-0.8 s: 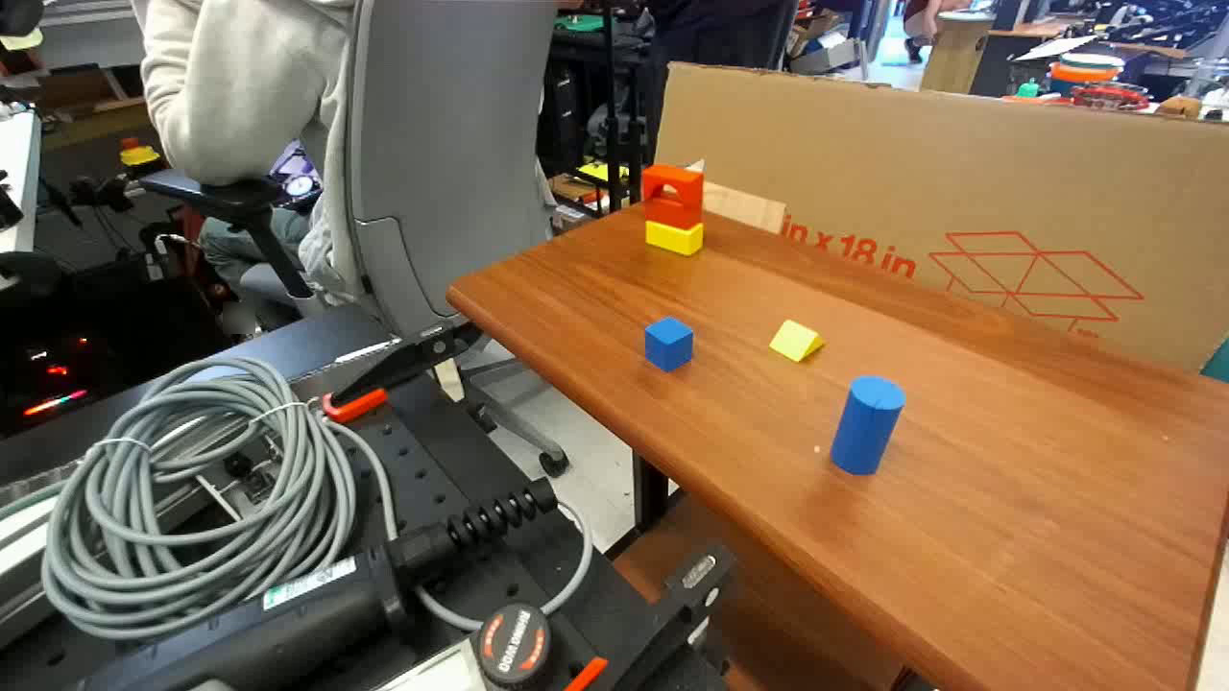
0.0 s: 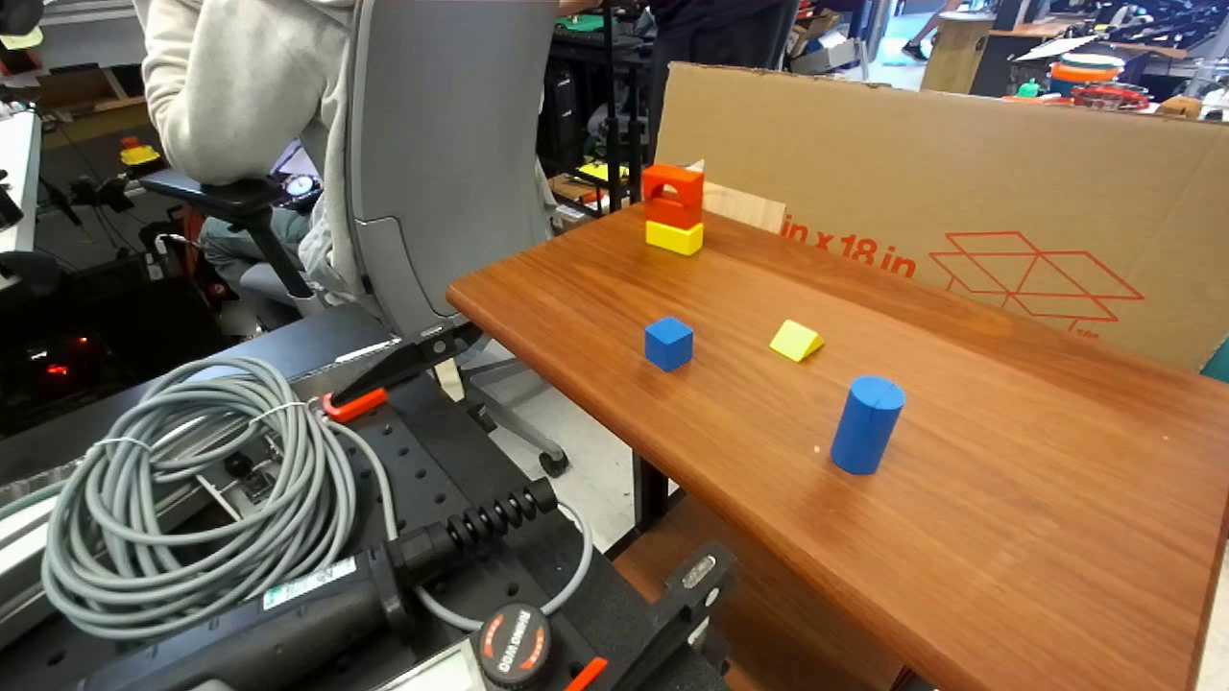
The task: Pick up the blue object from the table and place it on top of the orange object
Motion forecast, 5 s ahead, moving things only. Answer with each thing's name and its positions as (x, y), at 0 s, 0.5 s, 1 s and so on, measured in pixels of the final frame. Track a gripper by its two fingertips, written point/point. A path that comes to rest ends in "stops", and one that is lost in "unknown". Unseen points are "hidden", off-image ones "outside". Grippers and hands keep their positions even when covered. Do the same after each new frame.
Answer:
blue cube: (668, 344) (668, 344) (668, 344) (668, 344) (668, 344) (668, 344) (668, 344) (669, 332) (676, 236) (674, 69) (679, 43)
black two-finger gripper: outside outside (593, 83)/(684, 127) (617, 201)/(700, 253) (623, 243)/(702, 295) (627, 280)/(703, 331) (632, 317)/(705, 367) (649, 331)/(686, 357) (659, 236)/(691, 257) (655, 69)/(694, 88) (659, 43)/(698, 59)

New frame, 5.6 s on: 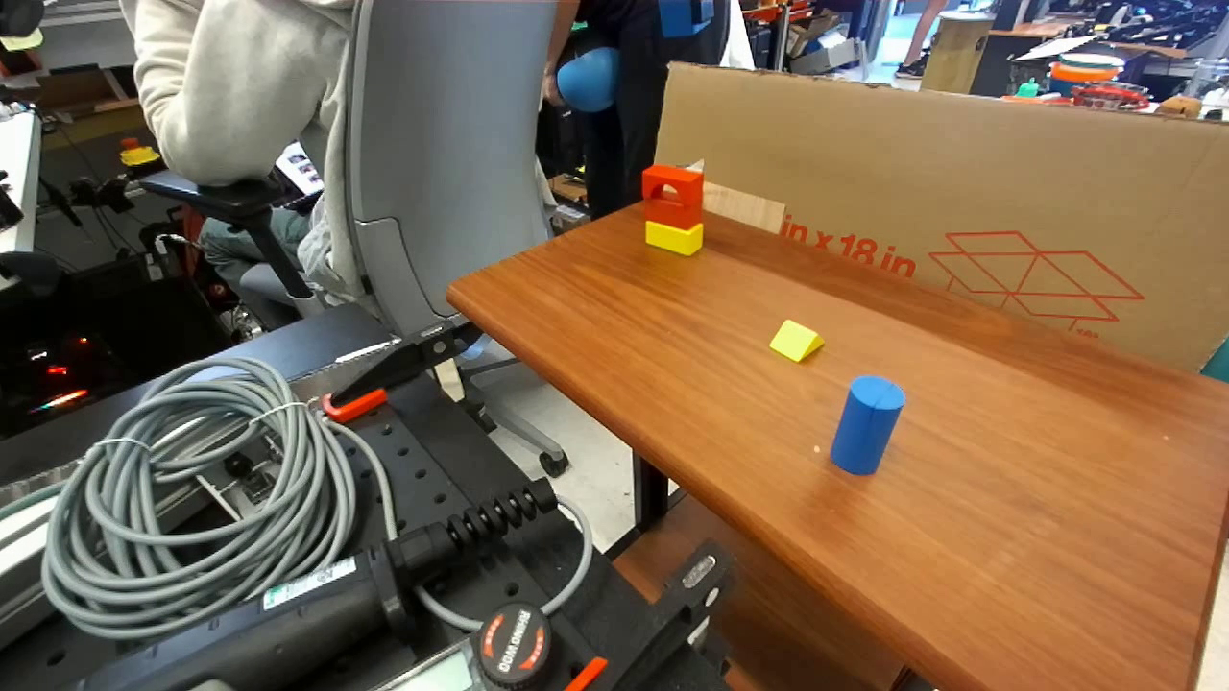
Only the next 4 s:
blue cube: (684, 12) (683, 64) (680, 98) (677, 114) (674, 130) (672, 143) (672, 151) stops
black two-finger gripper: (664, 12)/(703, 23) (664, 66)/(703, 77) (663, 100)/(699, 111) (660, 115)/(696, 126) (657, 130)/(693, 142) (654, 141)/(692, 153) (651, 145)/(695, 158) (647, 149)/(697, 163) (619, 114)/(699, 128)

